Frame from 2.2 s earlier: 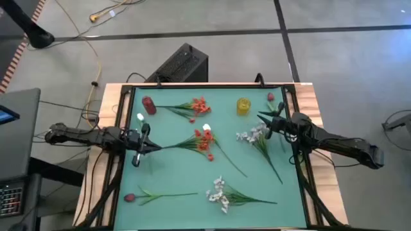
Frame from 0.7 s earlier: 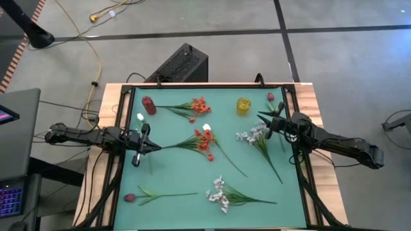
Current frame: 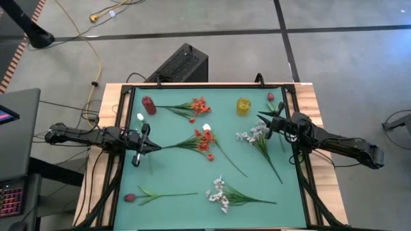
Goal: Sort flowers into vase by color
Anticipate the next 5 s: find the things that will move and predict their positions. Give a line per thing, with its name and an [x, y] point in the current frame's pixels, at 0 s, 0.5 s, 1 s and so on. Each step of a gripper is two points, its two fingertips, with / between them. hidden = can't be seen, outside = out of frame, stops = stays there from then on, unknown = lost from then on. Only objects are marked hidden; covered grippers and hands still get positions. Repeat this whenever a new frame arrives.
white blossom bunch: [259, 142] [259, 142] [259, 142] [259, 142] [259, 142] [259, 142] [259, 142] [250, 139] [248, 109] [253, 82] [256, 69]
robot's left gripper: [161, 149]/[161, 149] [160, 138]/[160, 139] [158, 117]/[158, 117] [170, 118]/[171, 121] [173, 121]/[174, 130] [174, 123]/[175, 134] [178, 126]/[178, 137] [178, 128]/[177, 139] [178, 130]/[177, 140] [178, 129]/[177, 137] [178, 128]/[178, 137]
robot's right gripper: [257, 115]/[258, 112] [257, 115]/[258, 112] [257, 113]/[258, 110] [248, 125]/[249, 122] [255, 154]/[257, 152] [261, 164]/[269, 159] [265, 161]/[273, 156] [259, 154]/[260, 153] [244, 127]/[244, 127] [252, 94]/[253, 93] [247, 85]/[248, 85]

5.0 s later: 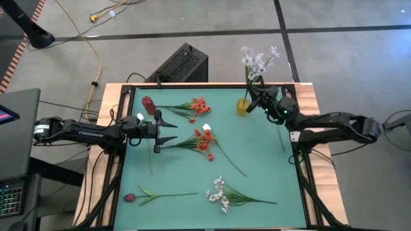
white blossom bunch: [256, 69] [253, 69] [252, 70] [245, 75] [241, 80] stops
white blossom bunch: [232, 196] [232, 196] [232, 196] [232, 196] [232, 196] [232, 196] [232, 196] [232, 196] [232, 196] [231, 195] [228, 176]
robot's left gripper: [178, 128]/[178, 137] [178, 128]/[178, 137] [178, 129]/[178, 138] [178, 129]/[178, 138] [178, 130]/[177, 139] [178, 131]/[177, 140] [178, 141]/[176, 149] [176, 151]/[173, 160] [176, 154]/[173, 162] [177, 151]/[174, 160] [177, 150]/[174, 159]
robot's right gripper: [247, 85]/[248, 85] [245, 86]/[245, 85] [247, 84]/[247, 84] [242, 90]/[244, 89] [244, 99]/[251, 94] [236, 124]/[240, 117] [226, 155]/[229, 147] [227, 184]/[230, 175] [248, 209]/[251, 199] [250, 207]/[252, 199] [235, 190]/[235, 188]

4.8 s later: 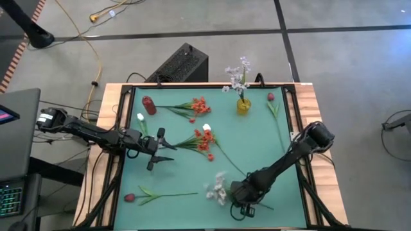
white blossom bunch: [231, 194] [224, 149] [240, 111] [259, 84] [260, 73] [259, 73] [259, 75] [260, 76] [253, 86] [253, 97] [252, 103]
robot's right gripper: [247, 201]/[247, 200] [223, 161]/[223, 160] [236, 117]/[236, 117] [254, 94]/[255, 94] [250, 85]/[251, 85] [249, 86]/[250, 85] [251, 87]/[252, 87] [250, 90]/[253, 89] [242, 100]/[250, 95] [248, 109]/[257, 102] [251, 107]/[260, 100]

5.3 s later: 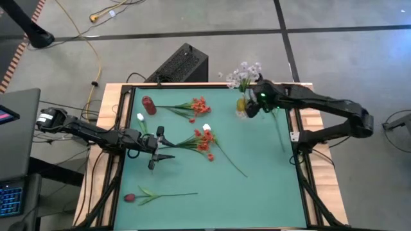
white blossom bunch: [250, 103] [249, 95] stops
white tulip: [221, 148] [221, 148] [221, 148] [221, 148] [221, 148] [221, 148] [221, 148] [221, 148] [222, 140] [231, 123] [256, 96]
robot's right gripper: [246, 104]/[255, 98] [248, 91]/[258, 85] [249, 79]/[259, 74] [227, 146]/[233, 134] [226, 171]/[235, 161] [221, 156]/[229, 147] [220, 151]/[229, 144] [223, 154]/[230, 148] [227, 149]/[227, 149] [235, 133]/[235, 133] [257, 111]/[257, 111]

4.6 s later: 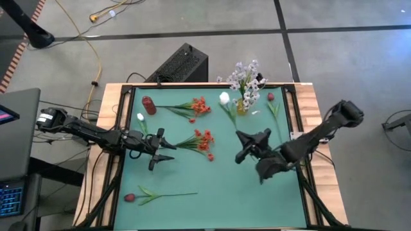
white tulip: [232, 119] [263, 91] [294, 71] [300, 74] [288, 67] [293, 64] [288, 59] [285, 52] [286, 71] [282, 111] [263, 155]
robot's left gripper: [176, 150]/[174, 158] [176, 150]/[174, 158] [177, 149]/[175, 157] [177, 140]/[177, 148] [177, 143]/[177, 151] [176, 144]/[176, 152] [176, 138]/[177, 146] [176, 138]/[177, 146] [177, 140]/[176, 149] [192, 144]/[190, 154] [215, 155]/[212, 165]
robot's right gripper: [237, 132]/[237, 131] [262, 105]/[262, 105] [286, 88]/[286, 89] [294, 84]/[294, 84] [282, 76]/[283, 76] [289, 75]/[289, 75] [278, 71]/[278, 71] [264, 65]/[264, 65] [283, 74]/[283, 74] [272, 120]/[272, 120] [254, 158]/[254, 158]

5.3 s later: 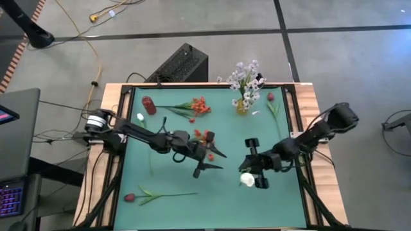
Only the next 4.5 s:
white tulip: [246, 176] [237, 176] [225, 169] [222, 165] [218, 162] [226, 160] [234, 158] [238, 156] [256, 137] [279, 109]
robot's left gripper: [226, 158]/[222, 168] [226, 162]/[222, 172] [227, 158]/[224, 168] [226, 161]/[225, 166] [225, 163]/[225, 163] [220, 158]/[220, 158] [220, 158]/[220, 158] [221, 155]/[219, 160] [210, 138]/[209, 150] [209, 133]/[208, 145]
robot's right gripper: [240, 170]/[240, 170] [233, 169]/[233, 169] [224, 165]/[224, 165] [224, 165]/[224, 165] [221, 163]/[221, 161] [221, 158]/[221, 156] [222, 158]/[222, 156] [222, 158]/[222, 157] [247, 143]/[247, 142] [269, 112]/[270, 112]

